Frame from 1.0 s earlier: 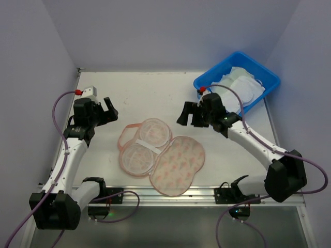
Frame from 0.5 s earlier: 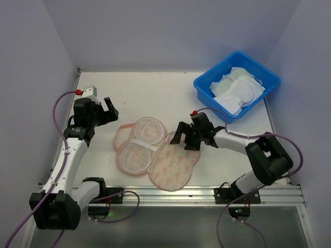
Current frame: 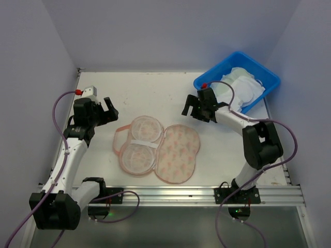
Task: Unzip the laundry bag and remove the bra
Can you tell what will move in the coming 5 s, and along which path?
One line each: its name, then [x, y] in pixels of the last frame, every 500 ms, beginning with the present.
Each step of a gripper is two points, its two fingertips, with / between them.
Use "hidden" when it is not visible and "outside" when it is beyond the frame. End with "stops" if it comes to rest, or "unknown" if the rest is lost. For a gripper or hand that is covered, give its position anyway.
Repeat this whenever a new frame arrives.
pink floral laundry bag: [158, 149] [158, 149] [159, 149] [175, 142] [195, 135] [192, 136] stops
robot's left gripper: [100, 117]/[117, 112] [100, 117]/[117, 112] [100, 117]/[117, 112] [100, 117]/[117, 112] [100, 116]/[117, 112] [100, 117]/[117, 112] [101, 116]/[118, 111] [76, 101]/[97, 96] [51, 116]/[75, 108] [54, 119]/[78, 111] [57, 119]/[81, 112]
robot's right gripper: [183, 113]/[198, 118] [194, 143]/[205, 146] [194, 150]/[196, 150] [212, 123]/[212, 123] [195, 115]/[195, 115] [171, 134]/[178, 135] [181, 113]/[197, 112] [253, 110]/[274, 114] [276, 134]/[298, 136] [269, 133]/[291, 135] [268, 134]/[291, 135]

